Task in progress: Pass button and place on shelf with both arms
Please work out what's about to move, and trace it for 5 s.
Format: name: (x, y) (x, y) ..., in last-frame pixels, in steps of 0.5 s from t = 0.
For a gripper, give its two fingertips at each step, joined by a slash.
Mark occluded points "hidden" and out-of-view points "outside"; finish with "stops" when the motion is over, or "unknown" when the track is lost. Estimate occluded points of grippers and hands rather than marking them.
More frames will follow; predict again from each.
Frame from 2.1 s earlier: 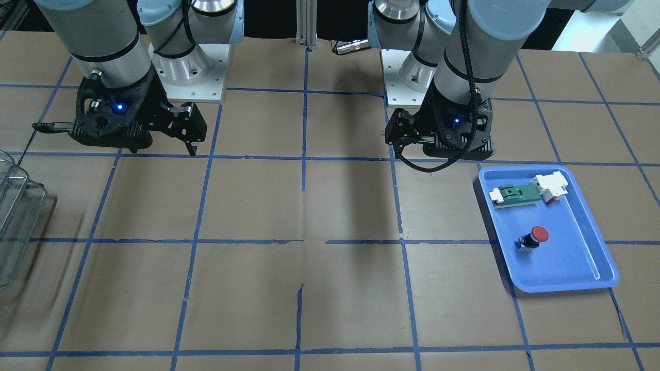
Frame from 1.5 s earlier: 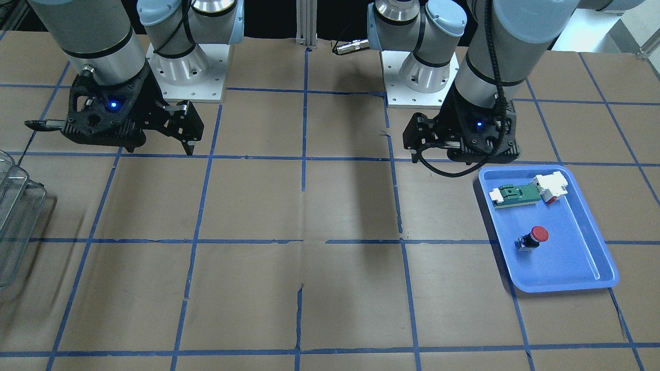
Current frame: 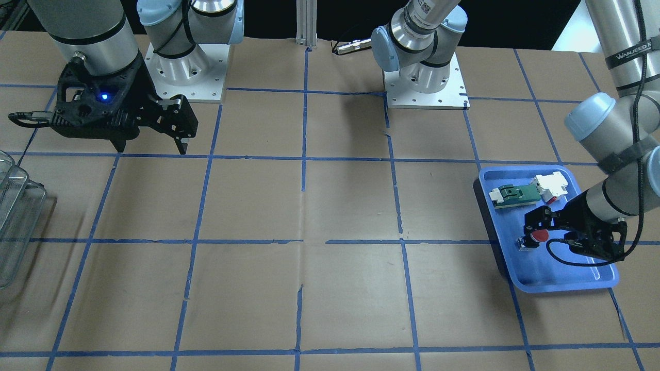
red push button: (533, 238) (533, 238) (518, 240) (475, 245) (417, 235) (340, 203) (264, 172) (231, 152) (224, 144) (222, 139) (219, 134)
robot's left gripper: (563, 238)/(526, 230) (550, 237)/(529, 233) (548, 238)/(531, 235) (519, 242)/(502, 240) (419, 241)/(403, 241) (328, 217)/(316, 213) (273, 173)/(263, 165) (244, 148)/(233, 136) (241, 143)/(230, 131) (239, 138)/(227, 126) (236, 135)/(224, 122)
robot's right gripper: (182, 150)/(125, 148) (177, 165)/(120, 163) (174, 174)/(116, 170) (174, 172)/(117, 169) (191, 177)/(137, 177) (169, 183)/(113, 193) (186, 154)/(138, 185) (195, 109)/(165, 152) (196, 106)/(178, 150) (206, 109)/(192, 156) (211, 108)/(197, 157)

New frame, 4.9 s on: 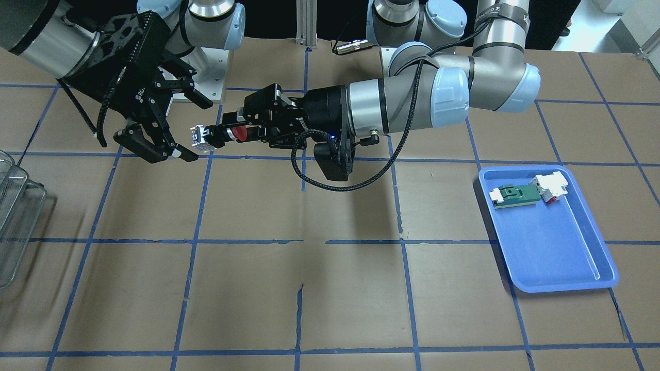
red push button: (220, 135) (218, 129) (216, 125) (216, 122) (216, 119) (183, 130) (82, 171) (1, 207) hidden hidden hidden
robot's left gripper: (236, 135)/(224, 122) (234, 128)/(222, 115) (234, 126)/(222, 112) (234, 124)/(222, 110) (240, 126)/(222, 104) (259, 131)/(234, 100) (305, 166)/(281, 148) (349, 191)/(317, 193) (406, 183)/(366, 188) (449, 172)/(402, 170) (472, 154)/(425, 154)
robot's right gripper: (210, 108)/(196, 157) (213, 113)/(199, 163) (215, 110)/(203, 158) (217, 111)/(209, 143) (214, 117)/(210, 135) (204, 120)/(199, 138) (76, 165)/(64, 183) outside outside outside outside

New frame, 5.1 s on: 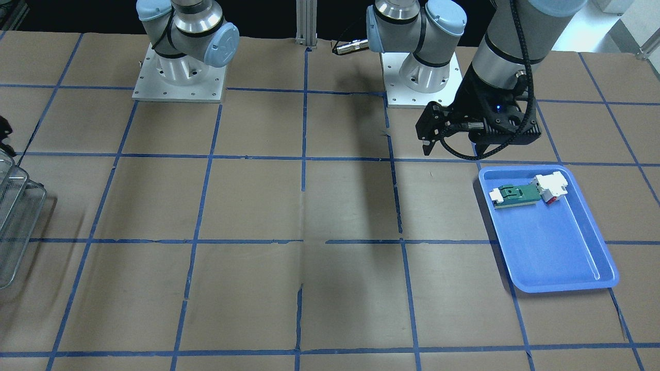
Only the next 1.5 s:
robot's right gripper: (9, 156)/outside (146, 143)/(88, 157) (195, 144)/(141, 143) (179, 137)/(126, 133)

